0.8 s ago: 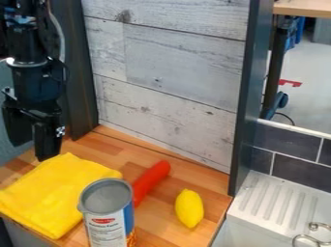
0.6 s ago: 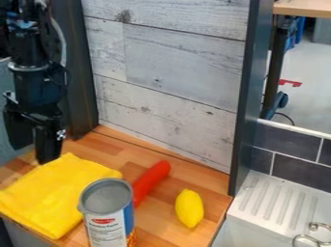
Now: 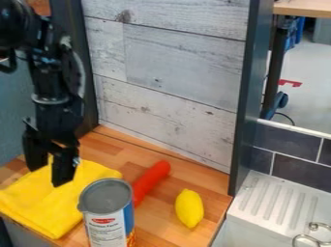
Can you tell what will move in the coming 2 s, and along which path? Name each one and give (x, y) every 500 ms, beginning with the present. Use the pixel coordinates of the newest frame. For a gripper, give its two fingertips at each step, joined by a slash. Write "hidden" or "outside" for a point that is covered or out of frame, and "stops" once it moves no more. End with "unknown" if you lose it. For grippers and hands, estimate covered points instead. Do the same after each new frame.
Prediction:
tin can with blue and white label: (108, 217) (110, 217) (124, 221) (138, 225) (147, 228)
black robot gripper: (37, 169)/(62, 184) (47, 176)/(73, 192) (61, 178)/(89, 194) (75, 181)/(105, 196) (84, 183)/(115, 198)

